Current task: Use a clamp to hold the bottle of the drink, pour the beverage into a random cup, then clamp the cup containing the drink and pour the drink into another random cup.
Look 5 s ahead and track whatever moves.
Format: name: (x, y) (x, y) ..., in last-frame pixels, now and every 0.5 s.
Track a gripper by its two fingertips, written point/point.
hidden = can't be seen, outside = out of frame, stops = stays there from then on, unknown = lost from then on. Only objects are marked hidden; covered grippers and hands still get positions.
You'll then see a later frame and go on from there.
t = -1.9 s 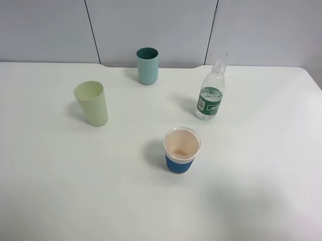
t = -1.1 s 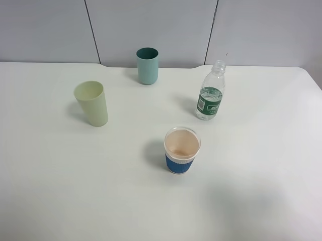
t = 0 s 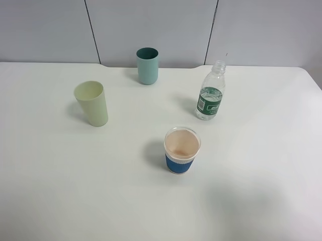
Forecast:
black robot gripper: outside outside outside outside outside outside outside outside (294, 100)/(297, 92) (283, 111)/(294, 98) (258, 116)/(274, 103)

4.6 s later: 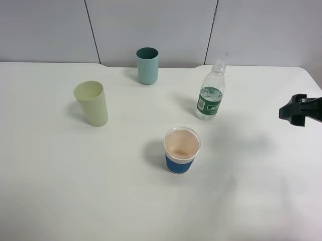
clear plastic bottle with green label: (211, 92) (211, 92) (211, 92) (211, 92) (211, 92) (211, 92) (212, 92) (212, 92) (216, 86) (217, 52) (198, 32)
black robot gripper: (280, 114)/(293, 99) (253, 116)/(269, 104) (226, 119)/(245, 109) (211, 117)/(232, 107) (204, 112)/(227, 101) (197, 106)/(222, 95) (198, 104)/(219, 95) (200, 101)/(217, 96) (205, 99)/(221, 92) (201, 65)/(218, 57) (183, 44)/(199, 36)

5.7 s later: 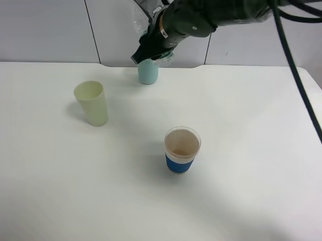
clear plastic bottle with green label: (152, 35) (145, 41) (139, 46) (132, 52) (128, 53) (123, 53) (121, 52) (122, 51) stops
black robot gripper: (146, 53)/(156, 37) (143, 56)/(150, 38) (140, 60)/(144, 39) (137, 64)/(138, 40) (134, 63)/(134, 39) (131, 63)/(130, 39) (131, 61)/(127, 37) (133, 58)/(127, 35) (133, 57)/(126, 35) stops

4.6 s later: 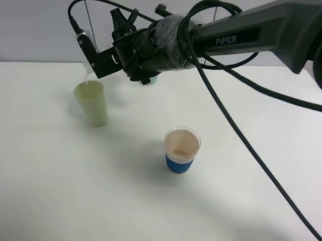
clear plastic bottle with green label: (122, 50) (122, 49) (125, 47) (126, 46) (125, 44) (124, 42) (124, 42) (123, 41) (123, 41) (122, 42) (118, 43)
black robot gripper: (134, 56)/(124, 34) (134, 55)/(125, 33) (137, 54)/(128, 31) (138, 52)/(129, 29) (138, 49)/(127, 27) (137, 47)/(125, 26) (137, 46)/(124, 25) (137, 45)/(124, 24) (137, 44)/(122, 24) (136, 44)/(119, 25) (133, 43)/(114, 27)

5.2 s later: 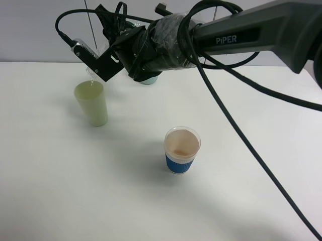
clear plastic bottle with green label: (117, 44) (115, 46) (115, 47) (115, 48) (117, 49) (122, 45) (129, 35) (141, 32) (156, 40) (182, 62) (203, 65)
black robot gripper: (131, 43)/(112, 28) (129, 44)/(109, 30) (129, 44)/(108, 31) (129, 47)/(111, 32) (127, 57)/(122, 36) (122, 59)/(133, 44) (124, 51)/(142, 40) (133, 46)/(151, 37) (146, 51)/(162, 42) (168, 76)/(186, 69) (189, 77)/(207, 71)

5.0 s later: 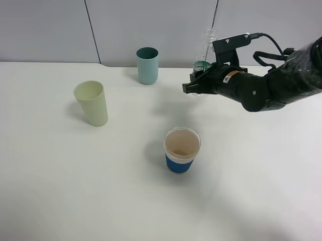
clear plastic bottle with green label: (205, 65) (209, 78) (211, 76) (210, 78) (210, 83) (213, 84) stops
black robot gripper: (191, 77)/(208, 71) (198, 86)/(216, 82) (199, 84)/(217, 80) (198, 86)/(216, 82) (197, 90)/(215, 86) (195, 73)/(224, 68) (203, 42)/(231, 38) (240, 20)/(264, 17) (309, 4)/(321, 3) outside outside

